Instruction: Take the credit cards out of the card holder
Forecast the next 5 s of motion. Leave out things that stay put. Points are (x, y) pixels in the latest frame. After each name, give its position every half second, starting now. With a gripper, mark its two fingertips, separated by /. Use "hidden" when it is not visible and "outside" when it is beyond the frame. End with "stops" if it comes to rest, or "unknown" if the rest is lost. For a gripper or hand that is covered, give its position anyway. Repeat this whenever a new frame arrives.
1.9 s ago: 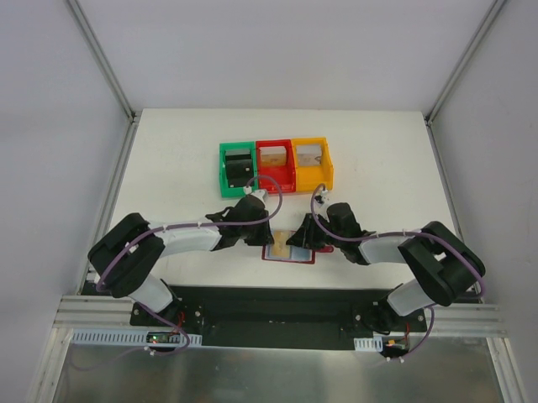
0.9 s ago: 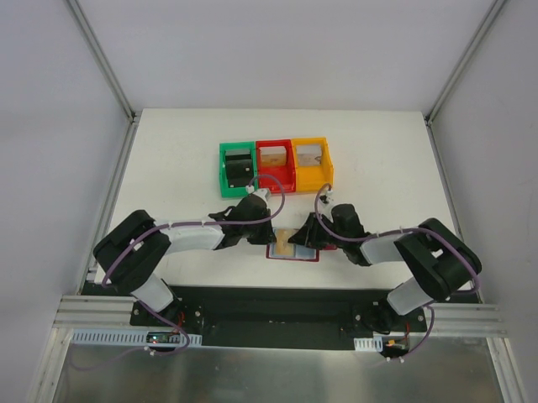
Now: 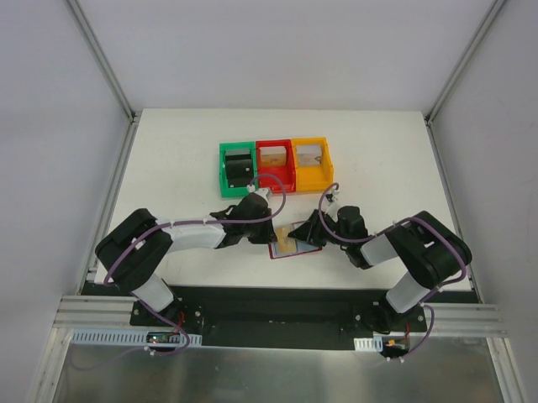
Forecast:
red card holder: (295, 239) (293, 243) (291, 249) (290, 252) (293, 247) (297, 243) stops
robot's right gripper: (288, 234)/(291, 235) (288, 238)/(291, 239) (284, 248)/(286, 249) (285, 244)/(289, 247) (288, 239)/(291, 242) (287, 234)/(291, 237) (285, 235)/(289, 238) (285, 237)/(288, 239) (285, 238)/(288, 240) (286, 236)/(289, 239) (291, 236)/(294, 238)

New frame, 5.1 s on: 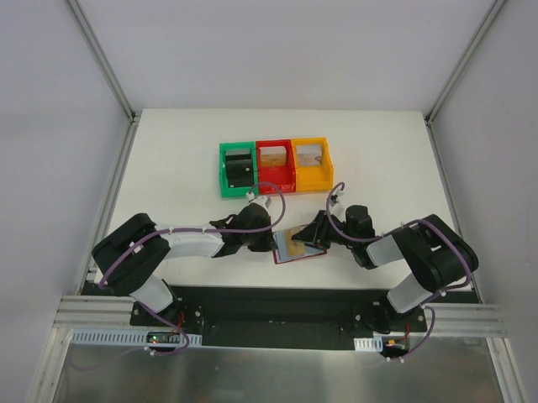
gold credit card: (294, 242) (297, 241) (299, 241) (303, 240) (311, 235) (309, 226) (304, 233) (298, 244) (292, 255) (289, 251) (289, 247)
robot's left gripper: (275, 247)/(276, 247) (275, 247)/(276, 247) (275, 247)/(276, 247) (275, 247)/(275, 247) (269, 247)/(274, 248) (261, 223)/(280, 226) (269, 222)/(277, 232) (277, 240)/(279, 247) (280, 246)/(280, 248) (278, 246)/(278, 247) (277, 243)/(277, 243)
robot's right gripper: (292, 236)/(295, 238) (296, 238)/(298, 239) (301, 241)/(301, 241) (305, 240)/(305, 240) (314, 235)/(314, 235) (318, 224)/(318, 224) (303, 245)/(303, 245) (297, 255)/(297, 255) (294, 254)/(294, 254) (292, 244)/(294, 239) (285, 230)/(287, 227)

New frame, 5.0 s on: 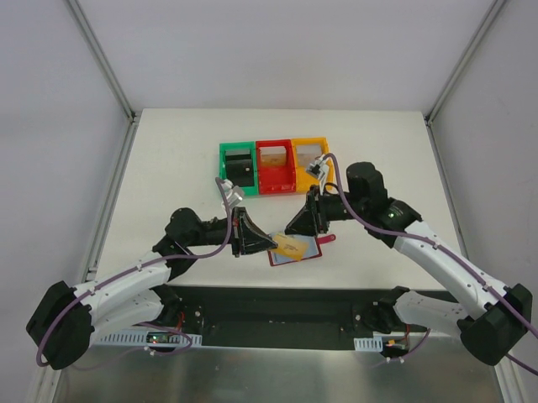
gold credit card: (289, 247) (288, 243) (288, 244) (289, 246) (289, 248) (289, 251) (290, 255) (293, 219) (282, 183) (274, 157) (273, 157)
robot's left gripper: (277, 243)/(277, 243) (276, 239)/(276, 239) (276, 239)/(276, 240) (277, 241)/(277, 241) (278, 244)/(278, 244) (278, 244)/(278, 245) (279, 238)/(279, 248) (248, 217)/(255, 233) (232, 217)/(243, 231) (232, 223)/(244, 236) (235, 226)/(247, 238)
robot's right gripper: (285, 230)/(287, 227) (284, 231)/(286, 228) (288, 235)/(288, 235) (291, 238)/(292, 234) (292, 240)/(292, 239) (292, 242)/(292, 242) (291, 247)/(291, 247) (296, 213)/(296, 213) (287, 173)/(287, 173) (279, 155)/(279, 155) (277, 159)/(277, 159)

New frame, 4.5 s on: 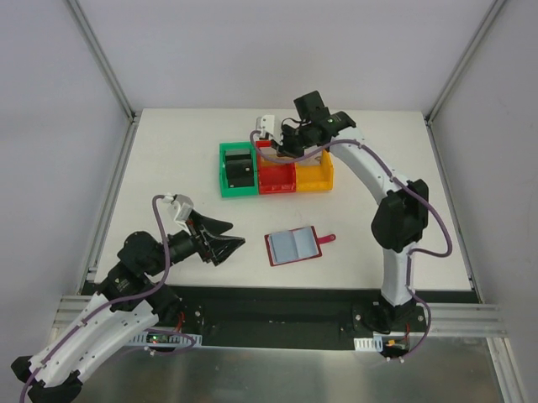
robot's left gripper: (233, 223)/(244, 237) (235, 226)/(247, 238) (236, 226)/(248, 238) (236, 226)/(249, 238) (237, 226)/(249, 238) (237, 226)/(249, 238) (237, 226)/(250, 238) (238, 227)/(250, 238) (238, 227)/(251, 238) (238, 227)/(251, 238) (241, 226)/(256, 236)
robot's right gripper: (279, 155)/(279, 155) (277, 159)/(277, 159) (274, 162)/(274, 162) (274, 166)/(274, 166) (273, 168)/(273, 168) (273, 166)/(273, 166) (273, 163)/(273, 161) (273, 160)/(273, 156) (271, 150)/(272, 144) (273, 142)/(275, 133) (298, 128)/(305, 120)

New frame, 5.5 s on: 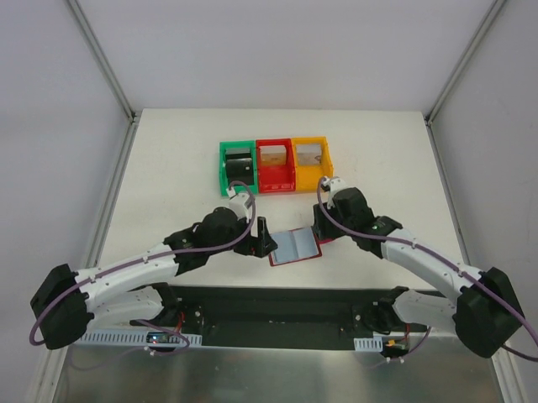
robot's left gripper: (256, 239)/(277, 245) (263, 244)/(278, 246) (266, 243)/(279, 244) (267, 243)/(279, 245) (265, 247)/(276, 248) (264, 248)/(273, 249) (274, 242)/(280, 243) (272, 245)/(279, 246) (273, 246)/(279, 247) (270, 248)/(278, 249) (260, 249)/(275, 249)
robot's right gripper: (314, 228)/(327, 224) (316, 239)/(328, 238) (313, 242)/(327, 243) (310, 244)/(319, 246) (313, 247)/(314, 247) (308, 246)/(316, 249) (320, 248)/(330, 250) (318, 238)/(324, 240) (316, 240)/(321, 241) (318, 244)/(318, 244) (318, 245)/(318, 245)

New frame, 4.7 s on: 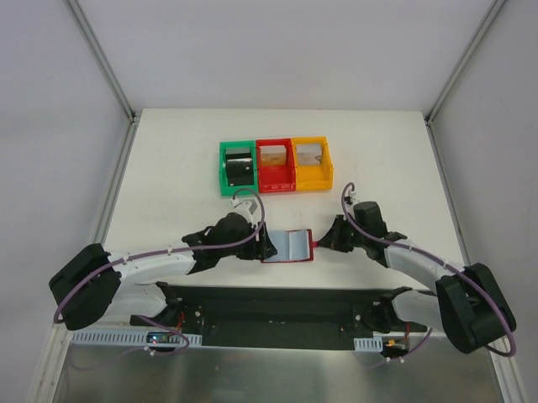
robot's left gripper: (262, 250)/(276, 251) (262, 247)/(277, 247) (265, 249)/(279, 249) (268, 250)/(282, 250) (277, 252)/(290, 253) (296, 245)/(308, 248) (288, 239)/(300, 243) (263, 237)/(275, 239) (266, 241)/(275, 242) (271, 244)/(275, 244) (269, 250)/(270, 250)
robot's right gripper: (318, 243)/(318, 243) (317, 246)/(317, 246) (317, 246)/(317, 246) (316, 246)/(316, 246) (316, 247)/(316, 247) (316, 248)/(316, 248) (317, 249)/(317, 249) (319, 236)/(328, 236) (291, 245)/(297, 245) (279, 242)/(287, 243) (278, 240)/(285, 242)

